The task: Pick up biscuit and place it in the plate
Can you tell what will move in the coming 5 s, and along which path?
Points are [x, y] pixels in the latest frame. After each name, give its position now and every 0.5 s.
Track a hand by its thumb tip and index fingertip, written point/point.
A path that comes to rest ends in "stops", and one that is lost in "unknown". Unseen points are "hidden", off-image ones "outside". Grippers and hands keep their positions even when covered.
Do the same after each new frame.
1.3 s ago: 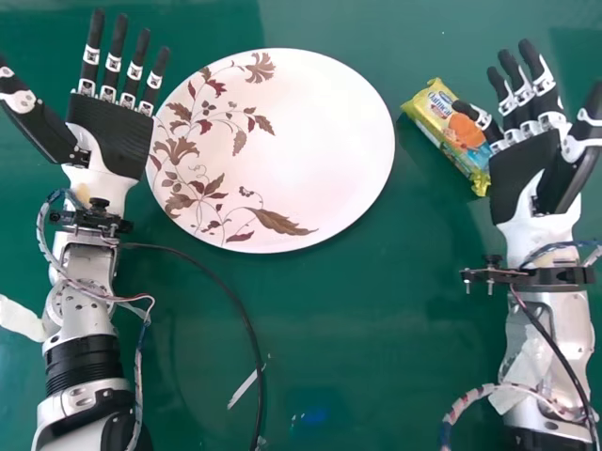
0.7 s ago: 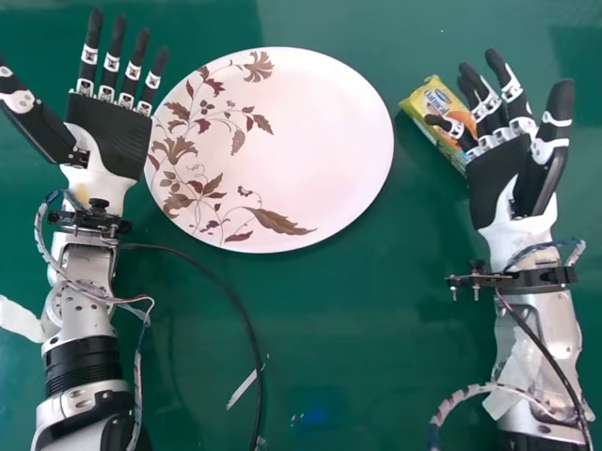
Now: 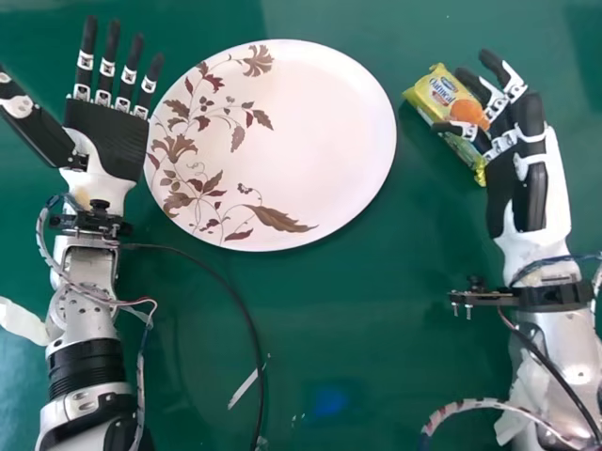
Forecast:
left robot hand: [0, 59]/[91, 18] [1, 59]/[95, 19] [1, 58]/[98, 21] [2, 57]/[102, 23] [7, 56]/[107, 24] [12, 54]/[112, 25] [15, 52]/[116, 25] [16, 52]/[120, 22] [18, 52]/[121, 25] [6, 52]/[111, 20] [1, 56]/[101, 18]
right robot hand: [531, 95]/[483, 54] [504, 103]/[488, 41] [478, 111]/[492, 28] [451, 118]/[497, 16] [442, 127]/[496, 23] [433, 136]/[495, 29] [428, 144]/[496, 37] [431, 148]/[501, 49] [437, 144]/[510, 48] [437, 137]/[507, 42] [434, 139]/[493, 43]

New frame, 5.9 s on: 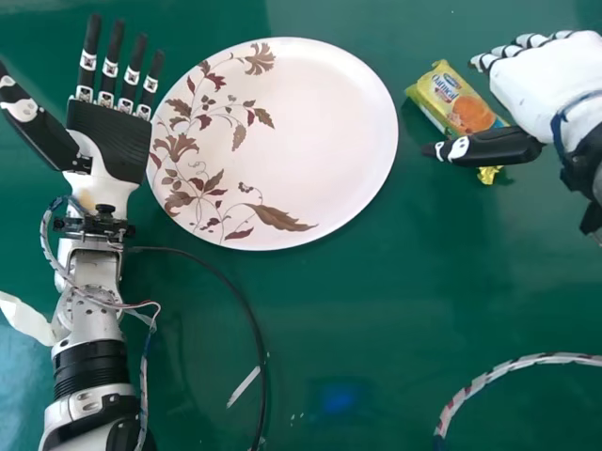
yellow biscuit packet: [467, 121] [467, 121] [466, 120] [466, 117] [468, 111] [470, 105] [475, 94] [480, 82] [475, 81] [466, 78] [452, 70]
left robot hand: [0, 58]/[96, 17] [0, 58]/[96, 15] [0, 59]/[94, 15] [0, 62]/[93, 15] [0, 65]/[92, 16] [0, 67]/[92, 18] [0, 69]/[88, 17] [0, 70]/[84, 15] [0, 71]/[83, 16] [0, 73]/[79, 17] [0, 73]/[77, 18]
right robot hand: [423, 150]/[470, 64] [427, 156]/[473, 81] [435, 158]/[476, 91] [446, 148]/[481, 92] [447, 136]/[485, 91] [448, 123]/[489, 89] [452, 108]/[497, 80] [454, 95]/[504, 67] [448, 95]/[502, 65] [439, 93]/[494, 61] [425, 86]/[480, 50]

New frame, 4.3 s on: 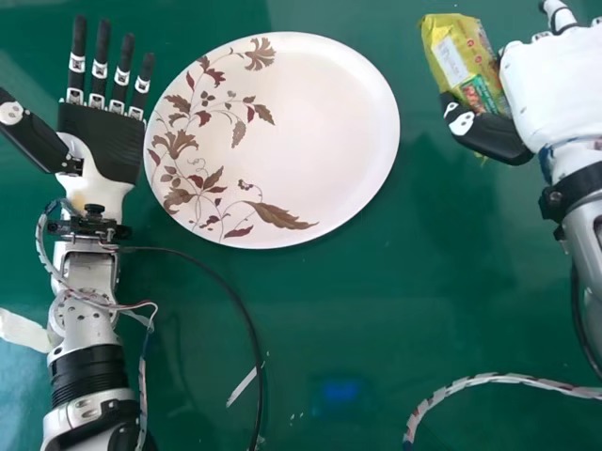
yellow biscuit packet: [471, 81] [458, 73] [444, 66] [404, 70] [363, 73] [344, 88] [325, 102] [316, 122] [306, 142] [300, 153] [298, 147]
right robot hand: [445, 96]/[499, 65] [431, 89]/[485, 54] [417, 82]/[471, 44] [379, 87]/[430, 46] [341, 93]/[388, 47] [326, 110]/[368, 63] [310, 128]/[348, 79] [302, 147]/[335, 100] [293, 167]/[322, 121] [287, 176]/[315, 132] [287, 169]/[314, 127]

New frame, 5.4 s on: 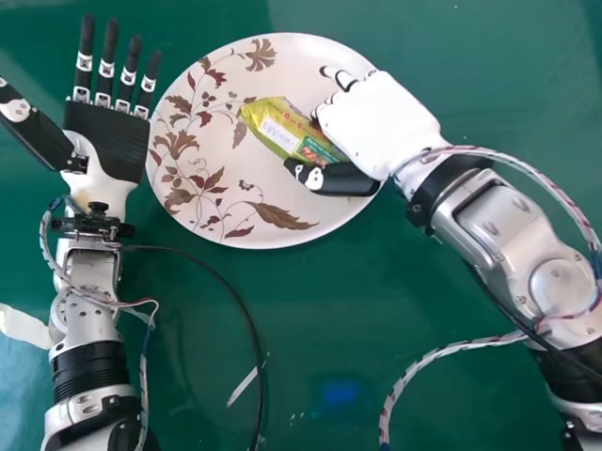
yellow biscuit packet: [299, 140] [306, 149] [309, 153] stops
left robot hand: [0, 65]/[88, 17] [0, 72]/[77, 6] [0, 75]/[77, 0] [0, 73]/[77, 3] [0, 72]/[76, 9] [0, 70]/[77, 10] [0, 69]/[79, 10] [0, 67]/[82, 11] [1, 55]/[93, 5] [7, 33]/[105, 0] [10, 13]/[107, 0]
right robot hand: [288, 163]/[315, 120] [294, 182]/[311, 108] [299, 181]/[314, 87] [316, 151]/[347, 43] [351, 136]/[402, 23] [363, 120]/[434, 13] [367, 103]/[458, 5] [368, 84]/[484, 0] [369, 74]/[489, 0] [369, 76]/[477, 0] [392, 83]/[462, 0]

